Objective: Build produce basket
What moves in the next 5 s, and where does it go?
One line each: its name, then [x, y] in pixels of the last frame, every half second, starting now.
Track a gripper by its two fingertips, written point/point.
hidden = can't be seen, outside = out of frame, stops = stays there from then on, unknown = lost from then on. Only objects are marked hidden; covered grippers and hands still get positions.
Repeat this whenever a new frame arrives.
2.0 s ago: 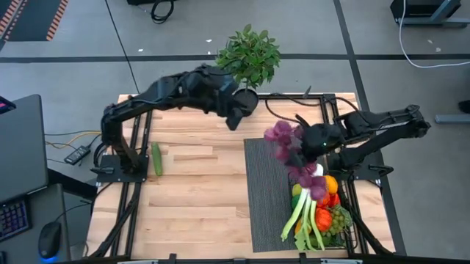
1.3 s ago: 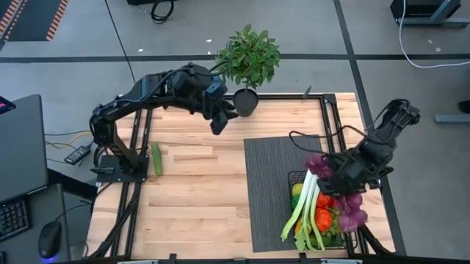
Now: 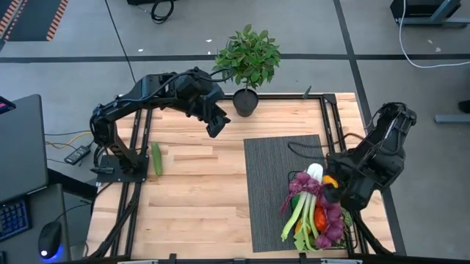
green cucumber: [156, 159] [156, 159] [156, 159] [156, 159] [156, 159] [156, 159] [157, 159] [159, 159] [177, 155] [206, 149] [237, 147]
robot's left gripper: [226, 115]/[229, 121] [226, 120]/[230, 125] [226, 122]/[229, 127] [223, 122]/[226, 127] [198, 117]/[204, 123] [168, 139]/[181, 144] [154, 156]/[167, 157] [150, 158]/[163, 158] [159, 159]/[169, 159] [197, 149]/[203, 149] [253, 144]/[257, 144]
robot's right gripper: [333, 201]/[352, 196] [308, 202]/[321, 191] [327, 204]/[341, 192] [332, 205]/[350, 196] [323, 202]/[340, 193] [309, 193]/[323, 183] [308, 193]/[321, 181] [307, 195]/[320, 184] [305, 196]/[319, 186] [300, 190]/[314, 181] [281, 177]/[291, 168]

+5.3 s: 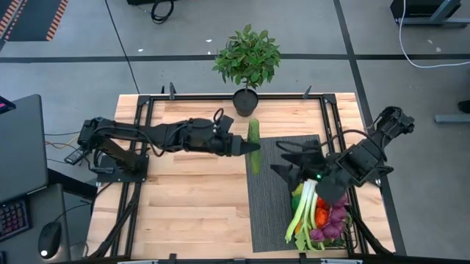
green cucumber: [254, 146] [255, 146] [257, 140] [258, 141] [265, 136] [282, 144] [304, 164] [327, 189] [328, 206] [300, 217] [278, 210]
robot's left gripper: [257, 146]/[260, 146] [258, 148]/[261, 147] [260, 142]/[262, 142] [260, 144]/[262, 144] [258, 150]/[259, 151] [242, 141]/[244, 145] [222, 141]/[225, 146] [220, 141]/[223, 145] [220, 144]/[223, 148] [221, 143]/[224, 148] [211, 131]/[214, 136]
robot's right gripper: [272, 166]/[282, 156] [255, 154]/[265, 145] [250, 149]/[258, 143] [253, 149]/[255, 147] [257, 152]/[259, 150] [277, 147]/[280, 146] [302, 174]/[306, 173] [324, 199]/[328, 198] [328, 217]/[334, 216] [319, 220]/[332, 217] [294, 203]/[304, 201]

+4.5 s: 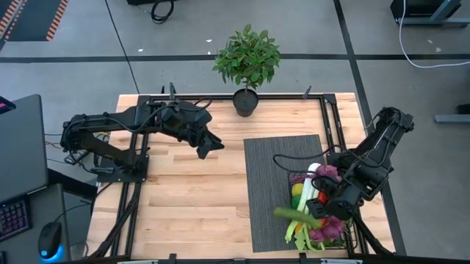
green cucumber: [298, 218] [277, 209] [263, 204] stops
robot's left gripper: [221, 142]/[224, 148] [211, 130]/[214, 136] [197, 117]/[200, 122] [189, 114]/[191, 119] [186, 117]/[189, 122] [186, 119]/[188, 123] stops
robot's right gripper: [318, 219]/[331, 216] [291, 201]/[301, 199] [266, 195]/[275, 190] [252, 191]/[260, 184] [262, 194]/[272, 185] [257, 196]/[270, 186] [258, 193]/[271, 185] [252, 193]/[264, 186] [255, 192]/[267, 184] [260, 189]/[272, 181] [258, 187]/[271, 179]

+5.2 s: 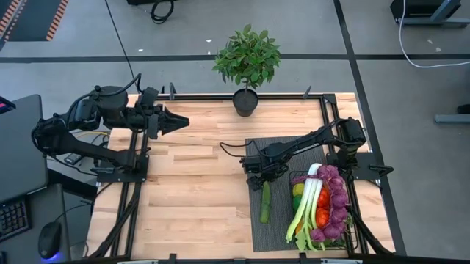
green cucumber: [265, 203] [270, 204] [276, 205] [279, 206] [280, 206] [281, 206] [280, 205] [273, 198] [288, 189] [303, 180] [301, 169]
robot's right gripper: [259, 188]/[271, 181] [267, 194]/[277, 188] [270, 191]/[273, 189] [267, 188]/[272, 185] [268, 192]/[277, 186] [272, 196]/[280, 189] [272, 192]/[276, 189] [261, 183]/[264, 181] [277, 179]/[279, 178] [302, 160]/[306, 160] [303, 132]/[306, 132]

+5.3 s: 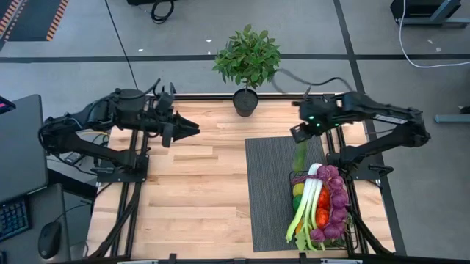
green cucumber: [300, 162] [302, 175] [304, 183] [304, 191] [303, 198] [300, 204] [298, 200] [296, 196] stops
robot's left gripper: [198, 127]/[199, 131] [204, 120]/[206, 123] [205, 105]/[207, 107] [216, 104]/[219, 106] [218, 112]/[220, 116] [219, 118]/[221, 123] [218, 113]/[219, 116] [217, 108]/[219, 110] [218, 123]/[223, 127] [202, 93]/[206, 98] [202, 93]/[206, 100]
robot's right gripper: [299, 134]/[302, 133] [293, 150]/[295, 148] [295, 148]/[298, 146] [294, 161]/[297, 159] [299, 172]/[302, 170] [295, 182]/[298, 180] [295, 175]/[307, 168] [288, 152]/[298, 142] [262, 155]/[268, 144] [257, 161]/[263, 153] [262, 162]/[268, 153]

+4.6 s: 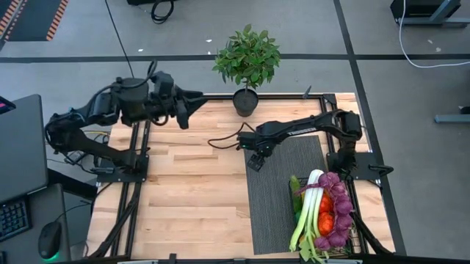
robot's left gripper: [203, 93]/[207, 99] [202, 94]/[206, 101] [202, 96]/[206, 103] [201, 96]/[205, 102] [201, 97]/[205, 103] [201, 100]/[205, 106] [196, 101]/[201, 107] [187, 97]/[190, 103] [182, 96]/[185, 103] stops
robot's right gripper: [258, 162]/[264, 153] [265, 161]/[271, 153] [272, 160]/[280, 152] [268, 151]/[275, 144] [256, 157]/[264, 151] [261, 173]/[269, 166] [253, 175]/[262, 170] [248, 169]/[257, 165] [252, 173]/[262, 171] [249, 174]/[258, 172] [258, 178]/[266, 172]

